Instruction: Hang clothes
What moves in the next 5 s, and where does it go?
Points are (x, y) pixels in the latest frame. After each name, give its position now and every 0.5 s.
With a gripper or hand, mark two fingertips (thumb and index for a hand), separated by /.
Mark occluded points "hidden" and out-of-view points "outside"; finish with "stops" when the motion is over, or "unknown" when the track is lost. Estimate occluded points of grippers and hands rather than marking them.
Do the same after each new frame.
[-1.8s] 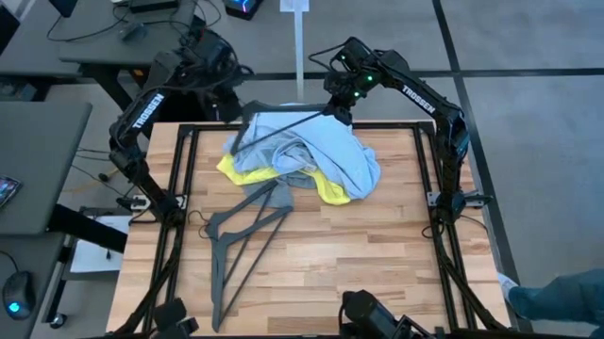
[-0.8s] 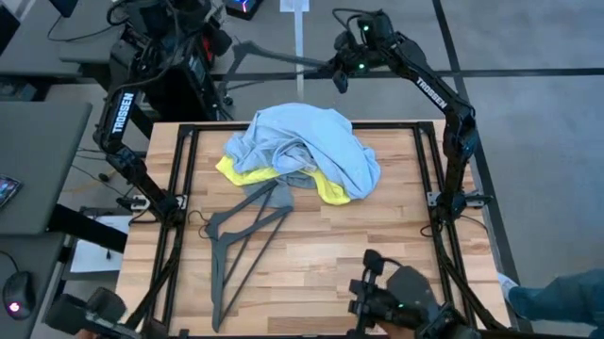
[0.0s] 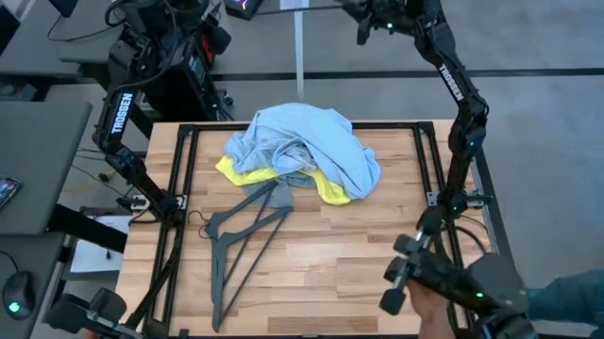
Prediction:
dark gray hanger: (293, 2) (301, 2) (310, 2) (305, 2) (289, 5) (289, 5) (309, 1) (312, 0) (309, 0) stops
dark gray hanger: (241, 261) (241, 261) (241, 261) (241, 261) (241, 261) (241, 261) (241, 261) (240, 259) (240, 254) (251, 220) (259, 196)
hand on the right: (409, 284)/(425, 278) (431, 289)/(447, 282) (453, 293)/(469, 287) (462, 307)/(477, 299) outside outside outside outside outside outside outside
robot's left gripper: outside/(219, 3) outside/(220, 7) outside/(220, 7) (210, 0)/(220, 10) (234, 70)/(241, 78) (249, 168)/(254, 175) (231, 222)/(237, 229) (239, 228)/(243, 238) (234, 232)/(237, 238) (240, 197)/(242, 201) (250, 168)/(252, 173)
robot's right gripper: (344, 7)/(345, 5) outside outside (379, 8)/(387, 0) (356, 84)/(361, 76) (324, 166)/(325, 156) (308, 189)/(306, 178) (308, 199)/(306, 188) (308, 198)/(307, 187) (320, 152)/(321, 146) (309, 151)/(310, 147)

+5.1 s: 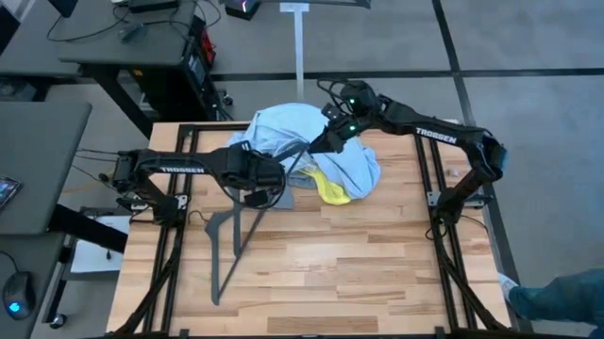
dark gray hanger: (261, 192) (261, 192) (261, 190) (263, 186) (273, 106) (283, 29) (292, 11) (300, 3) (308, 7) (293, 3) (293, 5)
hand on the right: outside outside outside outside outside outside (408, 312)/(434, 306) (416, 307)/(444, 305) (441, 315)/(459, 308) outside outside
robot's left gripper: (253, 168)/(254, 173) (255, 169)/(256, 174) (255, 169)/(256, 174) (257, 160)/(263, 173) (234, 101)/(246, 112) (238, 59)/(249, 72) (239, 58)/(249, 70) (239, 60)/(249, 72) (239, 61)/(249, 74) (240, 119)/(250, 129) (228, 207)/(238, 216)
robot's right gripper: (307, 151)/(308, 147) (299, 155)/(300, 151) (294, 160)/(294, 158) (297, 151)/(297, 151) (313, 89)/(313, 89) (352, 16)/(352, 15) outside outside (374, 24)/(382, 20) (346, 120)/(349, 113) (325, 186)/(324, 177)

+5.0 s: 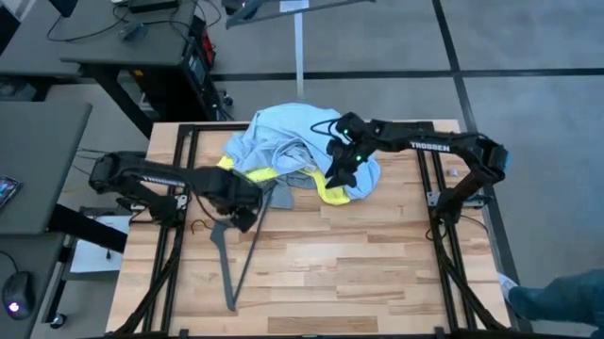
dark gray hanger: (238, 242) (238, 242) (238, 244) (250, 223) (262, 202) (263, 195) (263, 195) (264, 193) (265, 186) (262, 144) (276, 62)
robot's left gripper: (228, 207)/(238, 216) (226, 214)/(235, 223) (229, 221)/(231, 223) (229, 196)/(231, 199) (261, 174)/(262, 178) (266, 167)/(267, 171) (266, 167)/(266, 171) (265, 166)/(266, 170) (266, 164)/(269, 175) (256, 123)/(265, 136) (221, 55)/(234, 66)
robot's right gripper: (325, 186)/(324, 177) (324, 191)/(324, 182) (325, 186)/(325, 178) (325, 159)/(326, 153) (318, 158)/(320, 154) (309, 164)/(311, 160) (304, 162)/(306, 159) (305, 165)/(306, 164) (308, 158)/(308, 157) (312, 115)/(312, 115) (342, 48)/(343, 48)

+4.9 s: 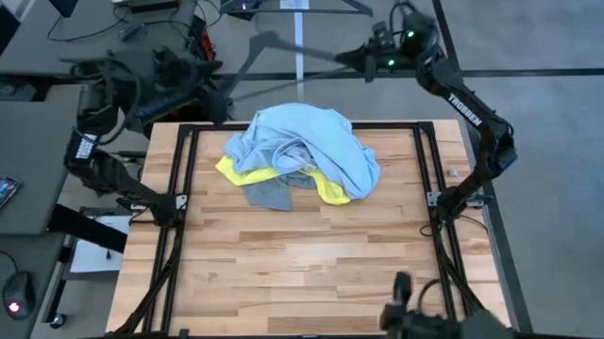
dark gray hanger: (274, 67) (285, 44) (297, 22) (304, 8) stops
robot's left gripper: (224, 63)/(236, 74) (228, 55)/(240, 67) (231, 60)/(242, 72) (231, 60)/(243, 72) (227, 81)/(238, 92) (266, 116)/(271, 124) (275, 142)/(277, 148) (268, 148)/(270, 154) (268, 145)/(269, 152) (274, 150)/(275, 157) (270, 164)/(271, 169)
robot's right gripper: (335, 59)/(335, 58) (366, 16)/(366, 15) (369, 7)/(369, 6) (368, 10)/(370, 7) (385, 40)/(391, 34) (354, 130)/(355, 128) (346, 195)/(346, 195) (354, 200)/(354, 200) (368, 204)/(368, 203) (378, 204)/(378, 204) (375, 205)/(375, 205)

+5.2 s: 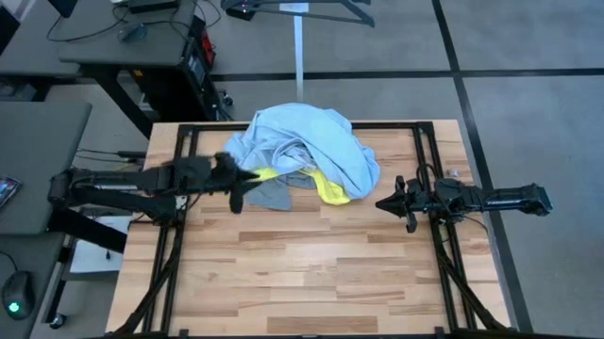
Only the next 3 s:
robot's left gripper: (261, 176)/(262, 181) (244, 194)/(244, 199) (238, 194)/(238, 200) (238, 194)/(239, 200) (239, 194)/(239, 200) (239, 199)/(239, 205) (239, 199)/(239, 205)

